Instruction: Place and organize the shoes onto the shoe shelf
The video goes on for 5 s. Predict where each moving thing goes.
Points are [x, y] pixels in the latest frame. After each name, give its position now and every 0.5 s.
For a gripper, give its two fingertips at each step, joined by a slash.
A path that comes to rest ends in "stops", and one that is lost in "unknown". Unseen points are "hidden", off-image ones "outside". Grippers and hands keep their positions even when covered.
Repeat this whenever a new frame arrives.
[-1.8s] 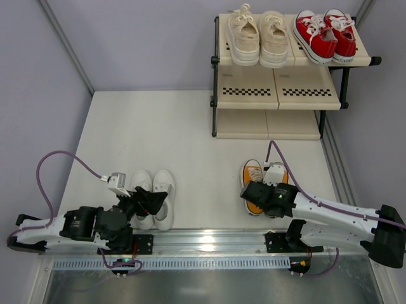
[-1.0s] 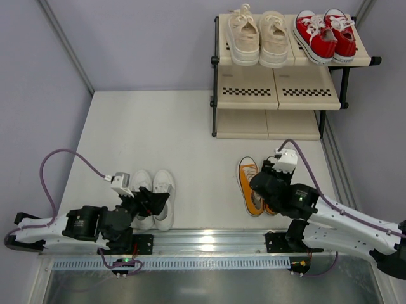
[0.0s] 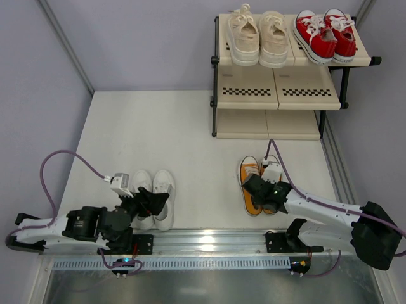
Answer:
orange sneaker: [251, 186] [256, 179] [266, 160] [283, 134] [294, 113] [293, 103] [296, 91] [295, 87] stops
orange sneaker: [271, 185] [275, 184] [289, 163] [310, 134] [322, 114] [319, 105] [320, 93] [318, 89] stops
robot's left gripper: [153, 193]/[168, 193] [158, 198]/[173, 199] [164, 196]/[180, 198] [161, 194]/[177, 196] [159, 193]/[173, 195] [159, 193]/[173, 195] [158, 193]/[172, 195] [155, 192]/[168, 193] [153, 192]/[167, 193] stops
robot's right gripper: [260, 196]/[263, 196] [264, 188]/[265, 188] [275, 173]/[276, 173] [296, 144]/[297, 144] [303, 122]/[304, 122] [305, 110]/[306, 110] [309, 98]/[310, 98] [308, 91]/[308, 91] [307, 80]/[315, 80] [312, 79]/[323, 81] [281, 118]/[300, 122]

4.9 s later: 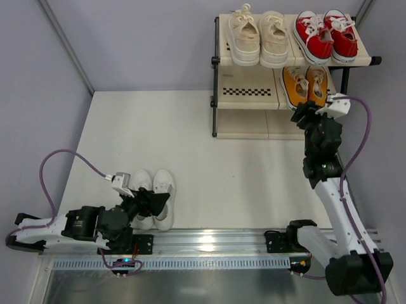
white sneaker: [142, 199] [142, 199] [142, 199] [143, 199] [165, 196] [217, 188] [229, 179] [230, 174] stops
white sneaker: [164, 199] [164, 199] [164, 199] [164, 199] [186, 198] [238, 193] [251, 183] [251, 177] stops
robot's left gripper: [154, 191]/[169, 193] [148, 199]/[169, 196] [144, 209]/[161, 206] [151, 207]/[160, 205] [163, 205]/[163, 205] [230, 195]/[230, 195] [239, 184]/[240, 184] [235, 175]/[256, 174] [213, 164]/[236, 162] [177, 182]/[198, 180] [163, 189]/[183, 186]
robot's right gripper: [300, 103]/[316, 108] [240, 161]/[260, 159] [226, 181]/[246, 177] [228, 185]/[248, 182] [233, 187]/[252, 184] [245, 183]/[266, 182] [255, 180]/[276, 182] [259, 179]/[280, 181] [255, 178]/[278, 180] [232, 179]/[254, 178] [226, 181]/[247, 181]

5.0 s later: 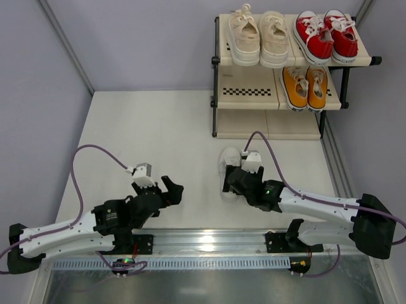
white sneaker: [230, 174] [230, 174] [230, 175] [228, 182] [241, 178] [245, 141] [240, 114] [235, 98] [235, 95] [236, 91] [237, 89]
white sneaker: [251, 177] [251, 177] [250, 177] [249, 180] [261, 174] [269, 136] [266, 110] [262, 96] [260, 93] [261, 90] [261, 88]
robot's left gripper: [162, 189]/[182, 186] [160, 192]/[180, 188] [160, 192]/[180, 189] [157, 194]/[176, 190] [160, 195]/[179, 191] [162, 195]/[181, 192] [159, 195]/[178, 191] [156, 195]/[175, 191] [155, 196]/[173, 191] stops
robot's right gripper: [226, 181]/[247, 181] [230, 176]/[251, 176] [226, 184]/[246, 184] [238, 185]/[239, 185] [253, 185]/[254, 185] [260, 151]/[261, 151] [255, 122]/[256, 122] [248, 103]/[249, 103] [247, 102]/[248, 102] [249, 96]/[250, 96] [249, 94]/[250, 94]

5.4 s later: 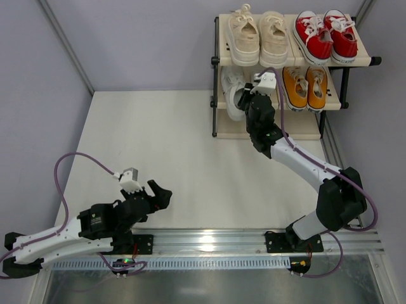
robot's left gripper: [152, 196]/[170, 192] [151, 196]/[169, 192] [151, 196]/[169, 192] [151, 196]/[169, 191] [150, 196]/[168, 191] [150, 196]/[167, 191] [150, 196]/[167, 191] [159, 194]/[177, 190] [162, 187]/[182, 187] [192, 154]/[212, 158] [204, 133]/[223, 137]
robot's right gripper: [245, 89]/[253, 90] [242, 86]/[256, 88] [241, 85]/[259, 86] [244, 81]/[262, 82] [239, 83]/[260, 83] [236, 89]/[261, 87] [249, 95]/[275, 94] [247, 132]/[247, 132] [236, 128]/[236, 128] [249, 135]/[249, 135] [252, 152]/[253, 152]

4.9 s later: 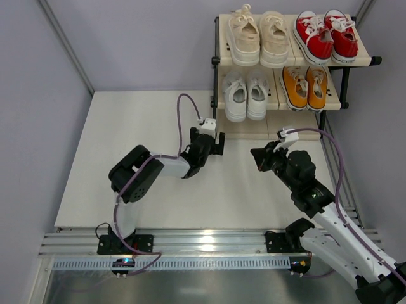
white sneaker: [235, 93] [236, 88] [235, 88] [235, 88] [235, 87] [236, 81] stops
white sneaker: [258, 92] [258, 87] [257, 88] [257, 88] [258, 88] [258, 87] [258, 86] [258, 86] [258, 83] stops
robot's left gripper: [202, 137]/[221, 141] [215, 122]/[227, 122] [215, 132]/[215, 132] [200, 137]/[214, 135] [180, 166]/[192, 163] [166, 173]/[178, 170] [161, 176]/[172, 173] [158, 178]/[169, 175] [155, 180]/[167, 177] stops
robot's right gripper: [252, 150]/[252, 150] [252, 156]/[253, 156] [251, 155]/[251, 155] [245, 147]/[249, 146] [230, 112]/[231, 112] [226, 102]/[226, 102] [229, 107]/[229, 107] [247, 112]/[248, 112] [251, 108]/[251, 108] [254, 115]/[255, 115] [303, 121]/[303, 121]

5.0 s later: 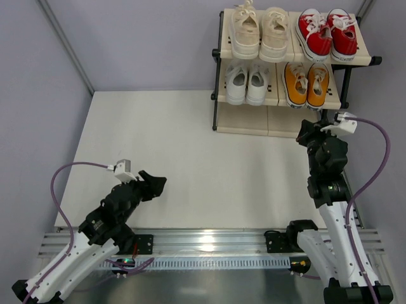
robot's left gripper: [153, 181]/[164, 178] [151, 182]/[162, 179] [149, 183]/[160, 180] [150, 183]/[161, 180] [152, 182]/[163, 179] [150, 181]/[161, 178] [150, 182]/[160, 179] [148, 183]/[159, 180] [145, 181]/[157, 178] [149, 178]/[166, 177] [151, 167]/[170, 167]
robot's right gripper: [304, 121]/[304, 121] [288, 109]/[289, 109] [292, 110]/[292, 110] [301, 91]/[302, 91] [304, 62]/[304, 62] [300, 59]/[300, 59] [317, 56]/[317, 57] [322, 57]/[322, 57] [307, 81]/[307, 81] [276, 157]/[278, 157] [258, 178]/[273, 175]

